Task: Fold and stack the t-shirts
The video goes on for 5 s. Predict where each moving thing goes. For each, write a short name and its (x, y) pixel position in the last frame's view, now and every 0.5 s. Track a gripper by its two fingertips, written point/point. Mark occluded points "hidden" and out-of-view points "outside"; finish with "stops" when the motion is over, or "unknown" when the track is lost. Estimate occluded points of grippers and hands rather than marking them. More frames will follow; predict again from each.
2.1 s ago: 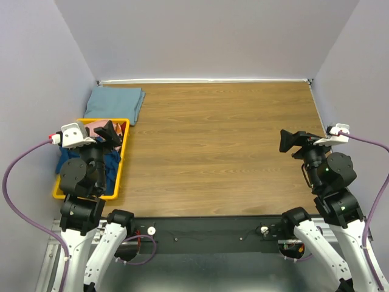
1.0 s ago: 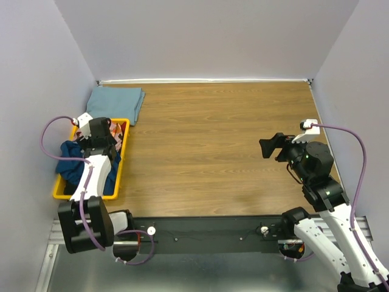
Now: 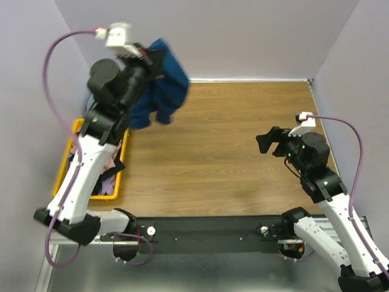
dark blue t-shirt: (157, 88) (231, 121) (272, 143) (265, 149) (258, 156) (257, 158) (257, 157) (253, 154) (243, 147) (238, 147) (238, 147)
robot's left gripper: (162, 49)/(162, 49) (169, 90)/(189, 91) (145, 123)/(164, 122) (146, 128)/(164, 128) (143, 127)/(161, 127) (140, 123)/(158, 123) (141, 124)/(159, 124) (141, 125)/(160, 125) stops
robot's right gripper: (259, 136)/(278, 136) (264, 131)/(284, 131) (238, 146)/(253, 146) (227, 162)/(232, 161) (187, 181)/(192, 178) (209, 141)/(216, 140) (246, 123)/(251, 124) (236, 109)/(239, 110) (205, 104)/(209, 104) (190, 111)/(196, 110) (203, 136)/(211, 135)

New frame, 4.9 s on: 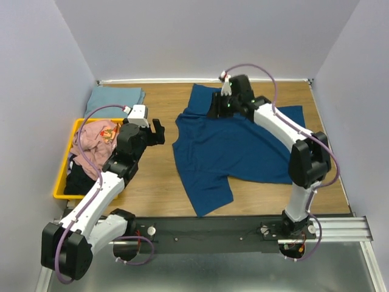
dark blue t-shirt: (238, 147) (238, 147) (238, 147) (237, 147) (237, 147) (236, 148) (228, 153) stops
robot's left gripper: (145, 127)/(163, 127) (129, 123)/(147, 120) (128, 124)/(146, 120) (128, 124)/(146, 120) (127, 124)/(145, 120) (127, 125)/(145, 120) (126, 125)/(145, 120) (132, 123)/(150, 120) (167, 103)/(178, 104) (179, 112)/(186, 112) (175, 110)/(182, 110)
robot's right gripper: (206, 117)/(214, 117) (192, 176)/(199, 172) (180, 193)/(186, 188) (175, 193)/(180, 189) (182, 187)/(187, 183) (184, 187)/(184, 186) (175, 196)/(175, 196) (184, 175)/(187, 173) (259, 120)/(264, 121) (276, 118)/(280, 121) (278, 111)/(282, 114)

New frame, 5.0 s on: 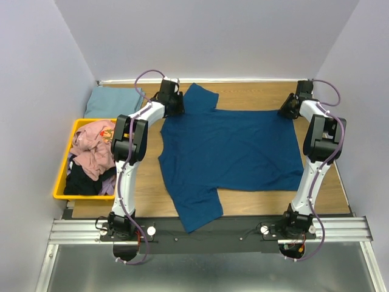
dark blue t-shirt: (226, 153) (226, 148) stops
robot's left gripper: (176, 112)/(183, 111) (171, 106)/(179, 105) (164, 85)/(178, 84) (141, 119)/(157, 119) (133, 122)/(150, 121) stops
robot's right gripper: (279, 114)/(282, 116) (274, 103)/(279, 106) (283, 108)/(289, 113) (304, 153)/(309, 161) (299, 168)/(305, 176) (300, 171)/(302, 175) (306, 172)/(306, 172) (304, 175)/(305, 178) (300, 170)/(301, 172) (293, 172)/(293, 172) (292, 180)/(293, 180)

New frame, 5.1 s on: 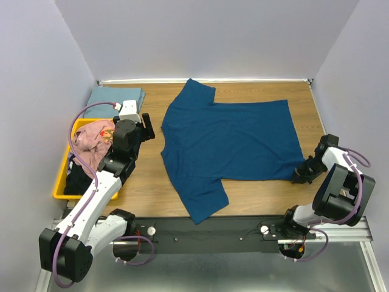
dark blue t-shirt: (227, 145) (227, 145) (227, 145) (222, 143) (216, 138) (216, 131) stops
robot's left gripper: (133, 124)/(150, 122) (155, 137)/(169, 138) (167, 153)/(170, 153) (157, 147)/(157, 147) (152, 141)/(152, 141) (149, 140)/(152, 139) (149, 143)/(159, 141) (158, 161)/(165, 160) (160, 162)/(165, 161) (161, 161)/(161, 161) (161, 159)/(161, 159)
robot's right gripper: (292, 181)/(292, 182) (291, 152)/(293, 154) (278, 140)/(282, 143) (277, 133)/(281, 135) (276, 119)/(281, 122) (276, 114)/(282, 117) (279, 134)/(286, 139) (274, 146)/(281, 151) (274, 146)/(281, 150) (278, 147)/(287, 153) (290, 160)/(297, 167)

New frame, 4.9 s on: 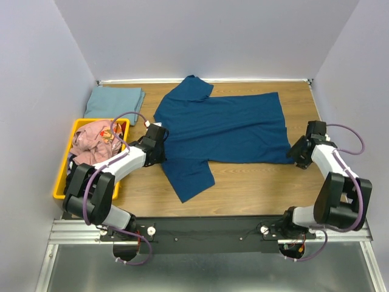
dark blue t-shirt: (215, 132) (215, 132) (215, 133) (215, 135) (212, 136) (211, 129) (211, 126) stops
robot's left gripper: (161, 159)/(161, 159) (162, 158)/(162, 158) (161, 157)/(161, 157) (159, 154)/(159, 154) (153, 155)/(153, 155) (155, 137)/(155, 137) (155, 137)/(155, 137) (156, 137)/(156, 137) (156, 136)/(156, 136) (156, 137)/(156, 137) (154, 134)/(154, 134)
robot's right gripper: (288, 157)/(296, 164) (289, 161)/(294, 167) (292, 164)/(292, 164) (296, 163)/(296, 163) (294, 162)/(294, 162) (291, 144)/(291, 144) (289, 134)/(289, 134) (286, 135)/(286, 135) (286, 134)/(286, 134) (284, 132)/(284, 132) (287, 129)/(287, 129)

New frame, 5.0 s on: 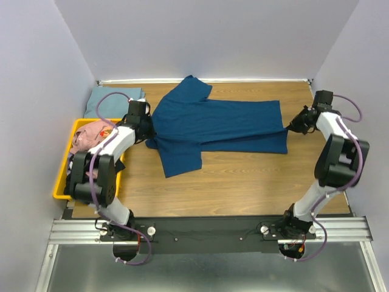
robot's left gripper: (153, 134)/(153, 134) (150, 155)/(150, 155) (148, 153)/(148, 153) (151, 140)/(151, 140) (151, 141)/(151, 141) (147, 145)/(152, 143) (131, 137)/(144, 132) (120, 137)/(134, 131) stops
robot's right gripper: (288, 129)/(288, 129) (287, 159)/(287, 159) (291, 156)/(291, 156) (289, 142)/(289, 142) (285, 137)/(285, 137) (279, 138)/(283, 141) (238, 125)/(249, 127) (183, 169)/(192, 163) (177, 174)/(178, 172) (177, 155)/(177, 155) (187, 122)/(187, 122)

